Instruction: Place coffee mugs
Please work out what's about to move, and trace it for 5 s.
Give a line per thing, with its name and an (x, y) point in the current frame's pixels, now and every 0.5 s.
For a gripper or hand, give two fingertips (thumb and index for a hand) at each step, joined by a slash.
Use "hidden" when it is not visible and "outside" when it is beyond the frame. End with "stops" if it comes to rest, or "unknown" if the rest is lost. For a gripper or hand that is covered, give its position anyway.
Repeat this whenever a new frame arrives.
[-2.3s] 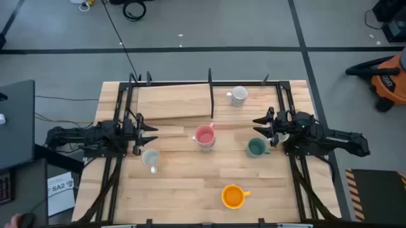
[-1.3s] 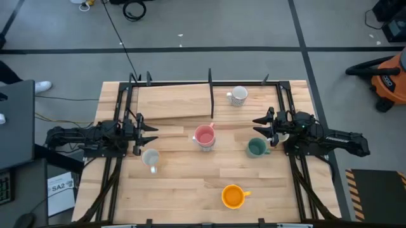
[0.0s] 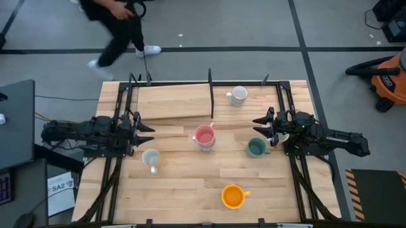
yellow patterned mug: (151, 160) (151, 160) (151, 160) (151, 160) (151, 160) (156, 157) (162, 149) (173, 117) (185, 94) (189, 90) (192, 87)
robot's left gripper: (155, 131)/(154, 138) (144, 147)/(145, 152) (138, 156)/(143, 160) (140, 156)/(145, 159) (143, 156)/(145, 158) (146, 156)/(147, 157) (160, 139)/(161, 140) (167, 104)/(168, 106) (185, 81)/(185, 82) (189, 79)/(189, 80) (192, 78)/(192, 79)

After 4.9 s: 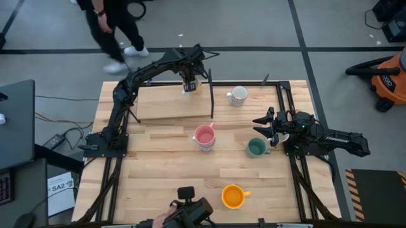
hand on the left: (171, 216)/(175, 205) (171, 216)/(176, 205) (171, 215)/(176, 205) (172, 214)/(178, 203) (174, 213)/(179, 201) (174, 212)/(180, 201) (174, 212)/(181, 200) (171, 225)/(173, 214) outside outside outside
robot's left gripper: (191, 78)/(191, 79) (191, 79)/(192, 81) (192, 79)/(192, 81) (192, 79)/(193, 82) (194, 76)/(195, 81) (196, 74)/(197, 79) (197, 69)/(198, 74) (193, 70)/(194, 75) (185, 92)/(186, 96) (178, 108)/(180, 111) (190, 116)/(192, 121)
robot's right gripper: (253, 127)/(252, 121) (253, 127)/(252, 121) (253, 127)/(252, 121) (253, 127)/(252, 121) (253, 127)/(252, 121) (253, 127)/(252, 121) (253, 127)/(252, 121) (253, 128)/(252, 121) (254, 125)/(253, 118) (256, 116)/(256, 110) (256, 116)/(256, 109)

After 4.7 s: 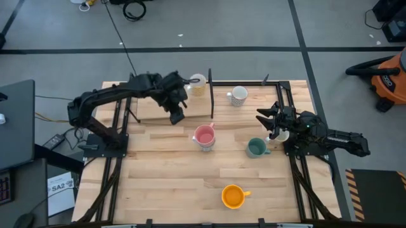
pink mug: (205, 135) (205, 135) (205, 135) (205, 135) (205, 137) (207, 138) (206, 126) (196, 106) (193, 100) (196, 103) (198, 104)
robot's left gripper: (183, 114)/(185, 118) (191, 120)/(194, 124) (196, 128)/(199, 132) (198, 130)/(200, 135) (199, 130)/(201, 134) (200, 132)/(200, 132) (203, 119)/(203, 120) (193, 95)/(193, 96) (194, 90)/(193, 91) (198, 96)/(198, 97) (201, 97)/(200, 98)

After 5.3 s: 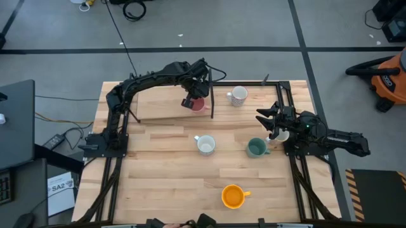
hand on the left: (187, 227)/(179, 224) (189, 226)/(179, 224) (191, 225)/(189, 220) (191, 224)/(193, 218) outside outside outside outside outside outside outside
robot's left gripper: (201, 96)/(201, 97) (201, 98)/(200, 99) (203, 95)/(202, 97) (203, 91)/(202, 94) (204, 89)/(203, 92) (197, 86)/(197, 89) (181, 101)/(181, 103) (176, 110)/(176, 111) (179, 109)/(180, 110) stops
robot's right gripper: (255, 116)/(256, 110) (255, 116)/(256, 110) (255, 116)/(256, 110) (255, 116)/(256, 110) (255, 116)/(256, 110) (257, 112)/(258, 107) (261, 102)/(262, 97) (250, 83)/(256, 81) (244, 80)/(250, 79) (240, 90)/(246, 89) (240, 94)/(246, 93)

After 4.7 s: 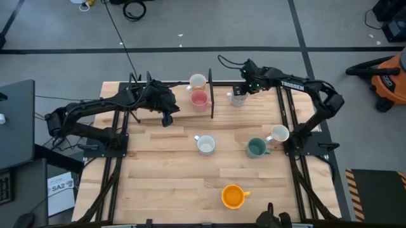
black and white patterned mug: (238, 96) (237, 97) (237, 99) (239, 100) (237, 105) (224, 118) (211, 126) (198, 127) (189, 117) (184, 107) (180, 98)
robot's left gripper: (179, 108)/(180, 110) (180, 108)/(180, 110) (180, 108)/(180, 110) (186, 103)/(186, 105) (196, 109)/(196, 112) (200, 122)/(199, 125) (201, 124)/(199, 133) (198, 118)/(197, 126) (175, 107)/(176, 115) (164, 107)/(166, 114) (163, 105)/(165, 112)
robot's right gripper: (239, 93)/(246, 92) (242, 94)/(245, 94) (242, 96)/(243, 96) (245, 93)/(246, 93) (241, 98)/(242, 97) (228, 114)/(229, 113) (213, 118)/(213, 117) (199, 121)/(200, 120) (193, 107)/(194, 106) (188, 101)/(188, 100) (186, 88)/(187, 88)

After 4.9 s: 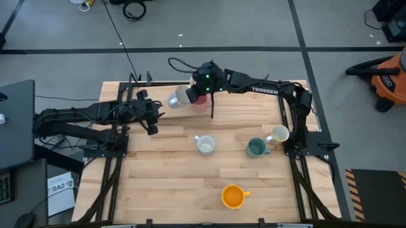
black and white patterned mug: (180, 98) (180, 98) (180, 98) (181, 98) (181, 98) (181, 98) (179, 98) (177, 98) (176, 91) (179, 86) (180, 85)
robot's left gripper: (163, 106)/(165, 112) (163, 105)/(165, 112) (170, 101)/(173, 107) (175, 99)/(178, 105) (175, 99)/(177, 102) (175, 99)/(177, 102) (174, 101)/(176, 104) (172, 101)/(174, 104) (169, 90)/(171, 92) (175, 85)/(177, 87) (175, 87)/(178, 88)
robot's right gripper: (186, 91)/(187, 90) (185, 91)/(186, 91) (186, 93)/(187, 92) (187, 93)/(188, 93) (187, 93)/(187, 93) (186, 93)/(187, 92) (185, 94)/(187, 92) (185, 86)/(188, 84) (196, 74)/(197, 71) (213, 78)/(215, 74) (221, 88)/(223, 84)

